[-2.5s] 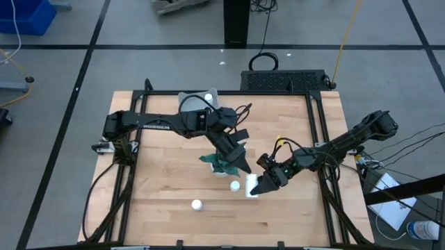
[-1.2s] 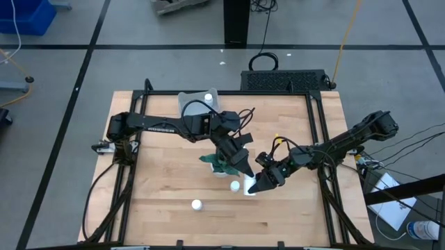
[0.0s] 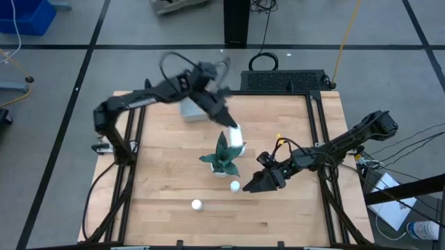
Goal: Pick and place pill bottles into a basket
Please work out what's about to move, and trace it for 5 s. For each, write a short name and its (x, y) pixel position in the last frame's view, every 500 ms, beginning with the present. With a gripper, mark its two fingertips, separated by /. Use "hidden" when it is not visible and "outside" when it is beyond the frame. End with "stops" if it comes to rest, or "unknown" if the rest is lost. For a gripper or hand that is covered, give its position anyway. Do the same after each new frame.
white pill bottle: (236, 135) (209, 92) hidden hidden hidden hidden hidden hidden hidden hidden (192, 103)
robot's left gripper: (234, 126)/(235, 126) (189, 69)/(195, 71) (191, 81)/(197, 83) (188, 90)/(194, 91) (186, 97)/(191, 99) (188, 96)/(193, 99) (187, 96)/(194, 100) (190, 97)/(199, 101) (187, 89)/(189, 90) (175, 90)/(176, 91) (176, 92)/(177, 93)
robot's right gripper: (249, 191)/(243, 191) (247, 184)/(241, 183) (244, 177)/(238, 176) (243, 174)/(238, 173) (242, 174)/(238, 174) (242, 173)/(238, 173) (242, 173)/(238, 173) (244, 172)/(238, 171) (243, 175)/(238, 173) (253, 202)/(254, 193) (251, 199)/(257, 187)

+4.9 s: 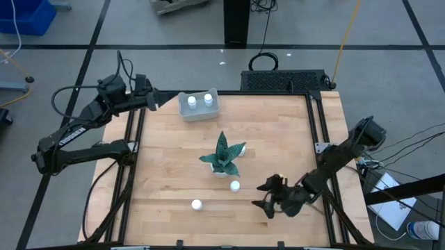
white pill bottle: (235, 187) (235, 187) (235, 187) (235, 187) (234, 188) (238, 200) (241, 192) (243, 184) (245, 178) (245, 180) (242, 181)
robot's left gripper: (176, 92)/(177, 93) (176, 93)/(177, 93) (176, 94)/(177, 94) (177, 96)/(178, 96) (178, 99)/(178, 99) (181, 115)/(179, 114) (198, 131)/(193, 129) (223, 150)/(220, 146) (240, 168)/(239, 166) (242, 170)/(243, 170) (244, 170)/(244, 171)
robot's right gripper: (252, 202)/(257, 190) (242, 197)/(248, 184) (234, 196)/(240, 183) (232, 192)/(238, 181) (231, 194)/(234, 188) (235, 209)/(235, 204) (255, 197)/(251, 197) (252, 195)/(249, 197) (247, 187)/(245, 190) (245, 187)/(243, 189) (240, 189)/(239, 191)

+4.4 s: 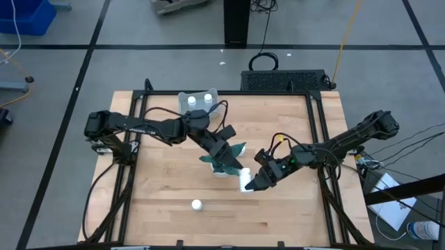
white pill bottle: (245, 180) (243, 181) (241, 181) (235, 165) (227, 139) (207, 105) (199, 93) (199, 96) hidden hidden hidden
robot's left gripper: (242, 169)/(242, 169) (244, 170)/(245, 170) (242, 174)/(242, 174) (241, 174)/(241, 174) (233, 151)/(233, 151) (200, 96)/(205, 98) (194, 86)/(199, 89) (201, 90)/(207, 93) (197, 98)/(203, 101) (194, 104)/(200, 106) (194, 103)/(203, 107)
robot's right gripper: (245, 187)/(243, 190) (241, 188)/(240, 191) (239, 187)/(238, 190) (240, 189)/(238, 191) (243, 187)/(237, 190) (247, 190)/(237, 190) (247, 188)/(236, 187) stops

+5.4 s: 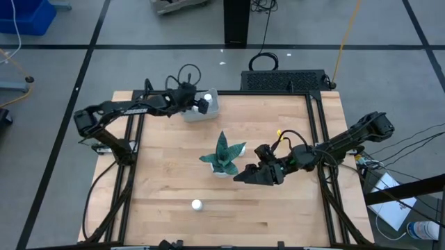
white pill bottle: (241, 150) (241, 150) (241, 150) (241, 150) (241, 150) (241, 150) (245, 147) (252, 143) (258, 140) (263, 142) (260, 144)
robot's left gripper: (193, 96)/(205, 101) (191, 89)/(201, 94) (178, 85)/(185, 89) (174, 86)/(180, 90) (176, 89)/(181, 92) (176, 88)/(181, 91) (176, 89)/(181, 92) (176, 89)/(182, 92) (176, 89)/(181, 92) (181, 97)/(184, 98) (202, 110)/(203, 108)
robot's right gripper: (244, 180)/(234, 180) (251, 185)/(241, 181) (256, 178)/(264, 169) (251, 169)/(261, 162) (241, 161)/(251, 153) (237, 157)/(246, 149) (238, 153)/(244, 149) (240, 150)/(245, 147) (256, 141)/(262, 137) (259, 148)/(263, 145) (256, 152)/(256, 150)

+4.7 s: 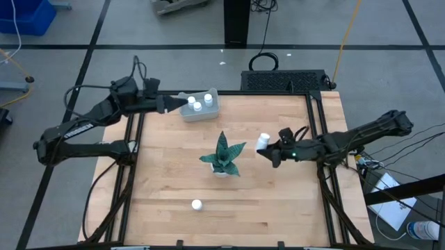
white pill bottle: (261, 144) (259, 144) (256, 147) (241, 155) (229, 160) (227, 159) (226, 157) (223, 148) (221, 140) (215, 121) (192, 85)
robot's left gripper: (188, 101)/(189, 101) (212, 112)/(211, 109) (226, 125)/(224, 122) (228, 133)/(226, 130) (229, 145)/(227, 143) (229, 153)/(227, 151) (237, 160)/(236, 159) (232, 162)/(230, 161) (227, 158)/(225, 157) (217, 115)/(215, 115) (184, 76)/(190, 78)
robot's right gripper: (258, 150)/(261, 147) (256, 152)/(256, 151) (254, 155)/(252, 156) (238, 164)/(236, 166) (226, 169)/(225, 170) (224, 164)/(223, 166) (223, 165)/(222, 166) (225, 172)/(224, 174) (226, 166)/(224, 167) (235, 167)/(229, 166) (236, 170)/(231, 168)

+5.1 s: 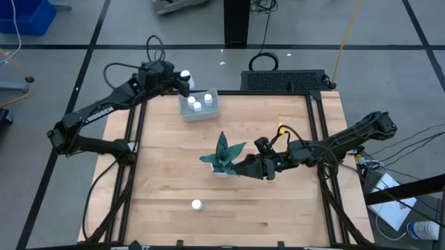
white pill bottle: (188, 79) (195, 82) (197, 87) (198, 92) (196, 96) (196, 98) stops
robot's left gripper: (184, 74)/(190, 77) (194, 78)/(199, 81) (198, 82)/(203, 84) (197, 86)/(202, 88) (194, 92)/(199, 94) (195, 93)/(200, 95) (192, 92)/(200, 95) (192, 92)/(200, 96) (190, 95)/(198, 100) (180, 120)/(183, 127) (182, 156)/(186, 163)
robot's right gripper: (235, 171)/(231, 168) (236, 173)/(231, 170) (237, 170)/(232, 168) (238, 166)/(233, 165) (236, 162)/(232, 161) (236, 161)/(231, 161) (236, 161)/(231, 161) (236, 162)/(231, 161) (236, 163)/(231, 160) (239, 187)/(237, 180) (240, 192)/(239, 184)

